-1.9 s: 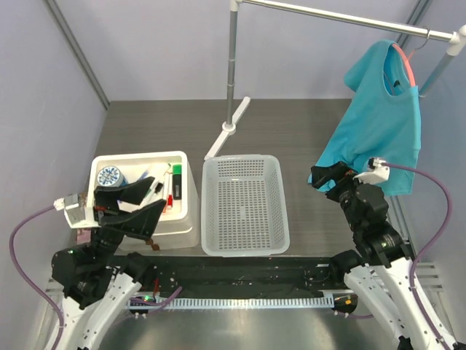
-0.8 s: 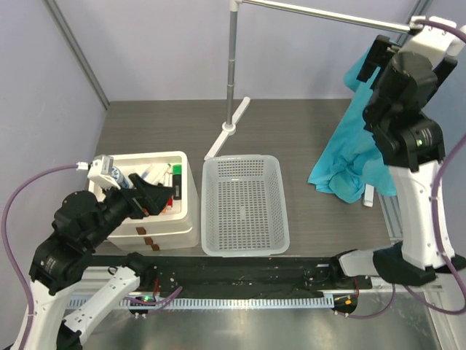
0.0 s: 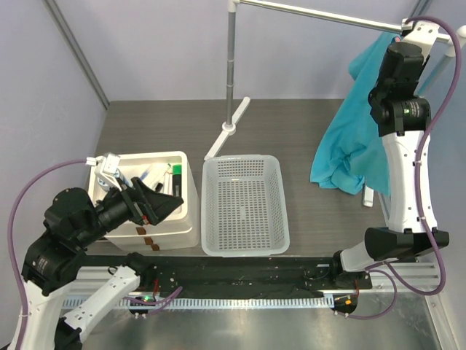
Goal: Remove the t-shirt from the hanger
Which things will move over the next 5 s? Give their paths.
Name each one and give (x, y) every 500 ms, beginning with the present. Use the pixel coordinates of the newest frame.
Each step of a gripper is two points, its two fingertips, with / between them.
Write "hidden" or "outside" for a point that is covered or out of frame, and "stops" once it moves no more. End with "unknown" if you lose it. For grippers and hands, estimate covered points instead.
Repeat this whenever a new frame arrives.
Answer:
teal t-shirt: (364, 127) (361, 138) (350, 123) (353, 138) (349, 141) (335, 156) (327, 171) (323, 184) (323, 185) (320, 183) (319, 183)
pink clothes hanger: (403, 71) hidden (390, 75) (384, 90) (366, 97) (343, 126) (331, 145) (323, 157) (322, 159) stops
robot's left gripper: (166, 196)/(183, 198) (171, 195)/(186, 198) (181, 185)/(195, 185) (179, 191)/(191, 191) (194, 182)/(204, 182) (241, 164)/(253, 160) (280, 138)/(298, 142) (293, 130)/(304, 131) (280, 134)/(297, 136) (280, 127)/(292, 128) (287, 120)/(288, 120)
robot's right gripper: (395, 76)/(408, 80) (391, 76)/(395, 78) (375, 71)/(380, 72) (385, 69)/(389, 71) (364, 84)/(368, 85) (341, 115)/(344, 116) (320, 149)/(323, 150) (316, 150)/(318, 151) (315, 154)/(317, 154) (314, 155)/(317, 155) (314, 157)/(316, 158)

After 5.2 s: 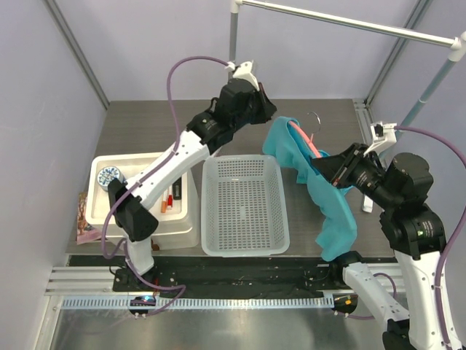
teal t-shirt: (318, 183) (316, 184) (321, 188) (319, 187) (319, 187) (313, 180) (307, 173) (307, 175) (310, 177) (311, 179) (310, 184)
pink clothes hanger: (320, 162) (321, 165) (321, 163) (320, 164) (320, 164) (315, 162) (309, 160) (312, 162) (316, 163) (317, 164) (316, 168)
robot's left gripper: (274, 108)/(275, 107) (262, 115)/(265, 115) (279, 126)/(289, 127) (301, 142)/(308, 134) (311, 136)/(315, 131) (316, 125)/(316, 125) (316, 132)/(317, 131) (321, 133)/(322, 132) (288, 139)/(295, 136) (287, 136)/(302, 138) (299, 128)/(306, 129)
robot's right gripper: (314, 160)/(316, 160) (318, 160)/(320, 160) (315, 159)/(318, 159) (313, 160)/(315, 160) (316, 160)/(318, 160) (308, 166)/(312, 166) (307, 160)/(311, 160) (304, 157)/(307, 157) (309, 158)/(310, 158) (309, 160)/(310, 161) (305, 165)/(306, 165)

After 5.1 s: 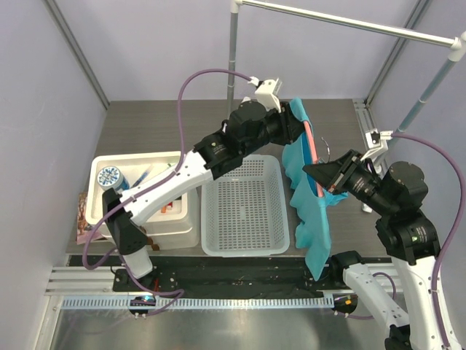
pink clothes hanger: (315, 169) (315, 168) (312, 166) (313, 168) (316, 168) (318, 163) (318, 151) (315, 134) (315, 137) (314, 142) (314, 145)
robot's left gripper: (299, 124)/(305, 125) (292, 105)/(293, 105) (286, 97)/(286, 97) (284, 106)/(284, 106) (288, 99)/(288, 99) (289, 104)/(289, 104) (284, 114)/(285, 114) (275, 118)/(286, 117) (298, 159)/(314, 168) (308, 165)/(317, 170) (314, 171)/(314, 171)
robot's right gripper: (306, 166)/(307, 166) (306, 167)/(307, 167) (303, 169)/(304, 169) (307, 164)/(308, 164) (311, 170)/(312, 170) (308, 169)/(309, 169) (311, 146)/(313, 146) (308, 122)/(310, 123) (307, 126)/(308, 127) (309, 133)/(310, 134) (302, 138)/(311, 144)

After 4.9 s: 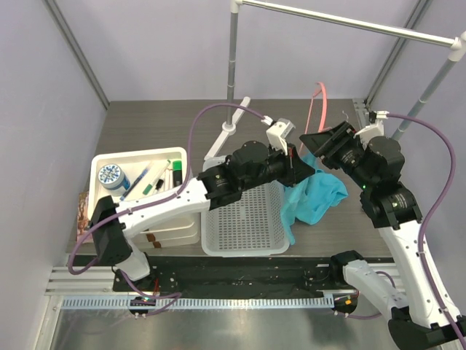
pink clothes hanger: (313, 144) (314, 150) (315, 155) (317, 156) (317, 155) (321, 154) (318, 154) (312, 153) (315, 150) (323, 146) (339, 140)
robot's left gripper: (313, 170)/(314, 170) (311, 178)/(311, 179) (315, 178)/(315, 178) (317, 186)/(317, 186) (318, 187)/(318, 187) (308, 184)/(314, 187) (316, 189)/(317, 189) (311, 190)/(312, 191) (303, 191)/(311, 196) (296, 215)/(304, 221) (297, 212)/(298, 213)
robot's right gripper: (303, 137)/(311, 144) (310, 147)/(317, 150) (304, 144)/(307, 146) (297, 146)/(297, 146) (302, 147)/(302, 148) (305, 145)/(306, 146) (303, 142)/(307, 149) (308, 146)/(312, 149) (311, 145)/(312, 146) (319, 137)/(319, 138) (330, 131)/(330, 132)

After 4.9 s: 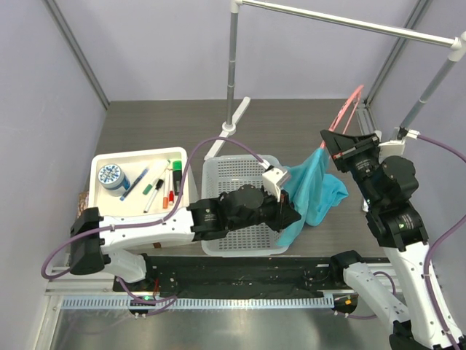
teal t-shirt: (310, 195) (311, 199) (311, 212) (311, 214) (311, 214) (311, 214) (311, 214) (311, 214) (311, 214) (311, 214) (303, 191)
pink clothes hanger: (331, 142) (361, 133) (351, 126) (342, 89) (346, 80) (350, 81) (348, 79) (356, 87) (363, 84) (359, 83) (363, 81)
robot's left gripper: (297, 213)/(299, 214) (262, 206)/(262, 206) (273, 208)/(284, 216) (260, 202)/(270, 208) (256, 205)/(266, 211) (254, 206)/(267, 213) (277, 200)/(295, 213) (307, 202)/(325, 216) (304, 211)/(320, 225) (311, 219)/(311, 219) (309, 167)/(310, 168)
robot's right gripper: (325, 132)/(325, 133) (349, 123)/(350, 124) (340, 115)/(340, 116) (332, 68)/(332, 69) (348, 51)/(348, 52) (352, 52)/(350, 74) (364, 87)/(379, 113) (369, 119)/(396, 140) (385, 121)/(414, 143) (379, 119)/(407, 140) (382, 117)/(409, 138)

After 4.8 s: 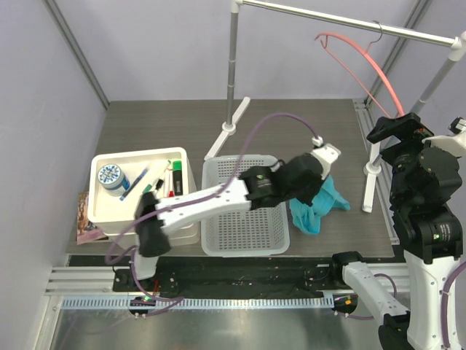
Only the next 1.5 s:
teal t-shirt: (315, 199) (284, 183) (253, 204) (248, 214)
pink clothes hanger: (366, 79) (359, 84) (355, 86) (362, 85)
robot's left gripper: (317, 191)/(317, 191) (282, 159)/(283, 160) (243, 192)/(244, 192) (228, 189)/(249, 197)
robot's right gripper: (382, 118)/(410, 140) (374, 115)/(400, 135) (362, 114)/(390, 128) (320, 117)/(341, 123)

